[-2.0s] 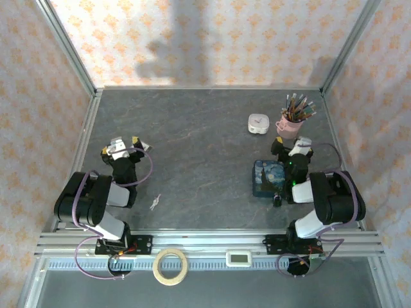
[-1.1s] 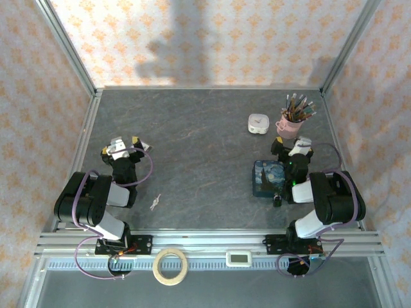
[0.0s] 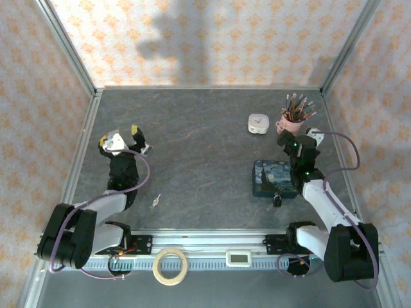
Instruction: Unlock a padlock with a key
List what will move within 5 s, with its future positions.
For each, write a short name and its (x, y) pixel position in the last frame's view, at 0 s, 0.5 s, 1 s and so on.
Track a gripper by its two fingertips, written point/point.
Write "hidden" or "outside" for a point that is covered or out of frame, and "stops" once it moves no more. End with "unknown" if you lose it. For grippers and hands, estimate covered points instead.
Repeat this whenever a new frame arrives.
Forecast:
blue Starry Night tin box: (275, 179) (275, 179) (254, 182) (245, 185) (230, 176) (207, 150) (199, 141) stops
small black padlock: (277, 201) (277, 201) (258, 204) (249, 207) (234, 198) (212, 169) (204, 159) stops
small silver keys: (155, 202) (155, 202) (155, 202) (155, 202) (155, 202) (155, 202) (155, 202) (155, 202) hidden hidden (206, 188)
robot's left gripper: (113, 131)/(137, 125) (144, 132)/(161, 128) (144, 135)/(160, 128) (145, 137)/(159, 129) (135, 139)/(149, 129) (126, 148)/(141, 136) (132, 171)/(149, 158) (155, 193)/(167, 186) (165, 195)/(165, 195) (203, 185)/(203, 185) (194, 169)/(206, 164)
robot's right gripper: (283, 133)/(305, 141) (277, 155)/(298, 164) (255, 164)/(274, 172) (244, 171)/(264, 175) (232, 169)/(248, 172) (210, 141)/(225, 144) (200, 132)/(217, 134) (214, 132)/(235, 131) (221, 144)/(243, 142) (224, 146)/(246, 145) (214, 173)/(230, 168)

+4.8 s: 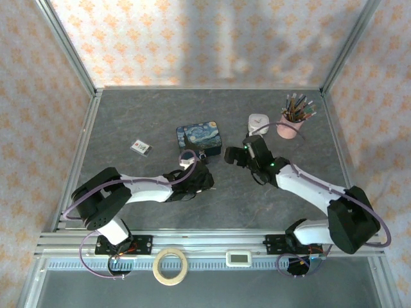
small silver keys: (206, 189) (205, 187) hidden hidden (210, 178) hidden hidden hidden hidden (207, 165) (205, 164)
robot's left gripper: (208, 183)/(216, 181) (173, 158)/(184, 150) (163, 159)/(173, 151) (163, 158)/(173, 150) (180, 170)/(187, 163) (186, 174)/(193, 166) (186, 168)/(193, 160) (180, 166)/(187, 157) (173, 161)/(179, 152) (179, 161)/(185, 154) (195, 164)/(200, 158)
robot's right gripper: (225, 155)/(246, 153) (204, 185)/(214, 178) (205, 190)/(211, 186) (206, 184)/(207, 184) (210, 177)/(210, 177) (213, 184)/(215, 183) (205, 185)/(214, 179) (205, 189)/(213, 181) (206, 184)/(206, 184) (208, 168)/(208, 168) (204, 165)/(204, 165)

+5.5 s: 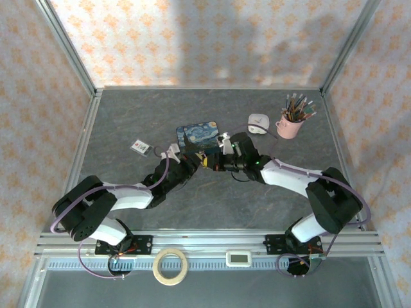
small silver keys: (204, 163) (205, 157) (203, 155) (202, 154) (201, 155) (202, 152) (206, 142) (202, 143) (201, 141) (201, 137) (200, 137)
robot's left gripper: (206, 158)/(206, 158) (206, 149)/(206, 149) (205, 146)/(205, 146) (206, 145)/(206, 145) (205, 143)/(205, 143) (201, 142)/(204, 142) (199, 137)/(202, 133) (204, 140)/(206, 136) (205, 138)/(205, 138) (203, 130)/(203, 130) (201, 134)/(201, 134)
robot's right gripper: (203, 163)/(203, 163) (209, 153)/(212, 150) (204, 156)/(206, 150) (202, 155)/(204, 150) (199, 157)/(200, 153) (201, 152)/(201, 152) (203, 142)/(203, 142) (203, 144)/(203, 144) (200, 143)/(201, 142) (209, 128)/(218, 121) (203, 139)/(206, 135)

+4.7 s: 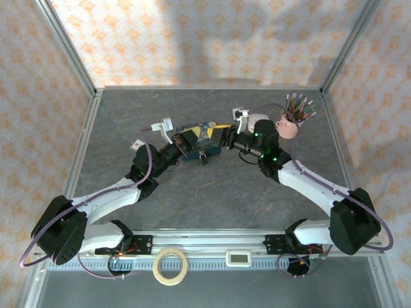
small silver keys: (200, 135) (200, 138) (200, 139) (200, 141) (200, 143) (202, 143) (201, 141) (203, 142) (203, 143) (205, 145) (222, 151)
robot's left gripper: (202, 131)/(202, 131) (201, 135)/(201, 135) (201, 136)/(201, 136) (202, 136)/(202, 136) (194, 133)/(200, 139) (201, 138)/(204, 140) (203, 138)/(203, 138) (204, 139)/(204, 139) (204, 138)/(204, 138) (199, 136)/(202, 139) (186, 145)/(194, 144)
robot's right gripper: (206, 133)/(212, 128) (204, 138)/(205, 134) (202, 141)/(203, 138) (201, 141)/(201, 140) (200, 143)/(200, 143) (201, 143)/(201, 143) (206, 142)/(207, 139) (204, 144)/(205, 140) (202, 145)/(202, 144) (202, 145)/(202, 145) (219, 149)/(219, 149)

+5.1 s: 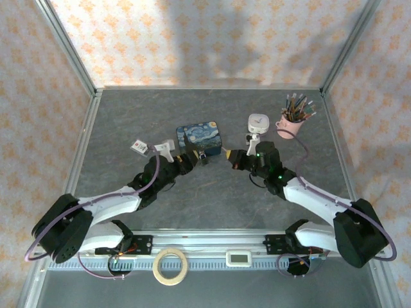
small black padlock: (204, 159) (204, 159) (206, 156) (208, 154) (206, 152) (206, 148) stops
small silver keys: (226, 152) (234, 157) (235, 155) (235, 155) (227, 161) (219, 164) stops
robot's left gripper: (192, 156)/(200, 154) (201, 164)/(211, 161) (207, 158)/(214, 156) (213, 154)/(214, 154) (212, 154)/(213, 153) (214, 151)/(214, 151) stops
robot's right gripper: (226, 153)/(226, 153) (233, 157)/(233, 157) (234, 155)/(234, 155) (234, 157)/(234, 157) (225, 163)/(225, 163) (217, 165)/(217, 165) stops

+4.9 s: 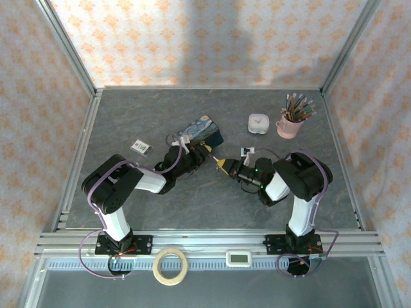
blue Starry Night tin box: (200, 135) (200, 135) (200, 134) (197, 134) (199, 134) (202, 134) (206, 134) (206, 138) (206, 139) (207, 144) (208, 146)
small black padlock: (207, 148) (207, 147) (206, 147) (204, 146) (204, 145) (205, 144) (207, 143) (206, 144) (205, 146) (208, 156) (207, 163)
small silver keys: (217, 162) (217, 161) (215, 159) (214, 158) (213, 156) (213, 155) (213, 153) (213, 153) (211, 155) (214, 164) (211, 172)
robot's left gripper: (214, 151)/(215, 150) (215, 150)/(215, 150) (214, 149)/(214, 148) (212, 149)/(213, 149) (211, 147)/(212, 146) (213, 149)/(214, 149) (214, 148)/(214, 148) (213, 147)/(213, 147) (212, 150)/(212, 150) (213, 157)/(214, 157) (212, 166)/(213, 165)
robot's right gripper: (217, 164)/(217, 164) (216, 162)/(216, 162) (214, 160)/(214, 160) (214, 159)/(214, 159) (212, 158)/(212, 158) (212, 157)/(212, 157) (212, 156)/(212, 156) (211, 154)/(211, 154) (211, 156)/(211, 157) (224, 150)/(228, 152) (230, 160)/(236, 161)

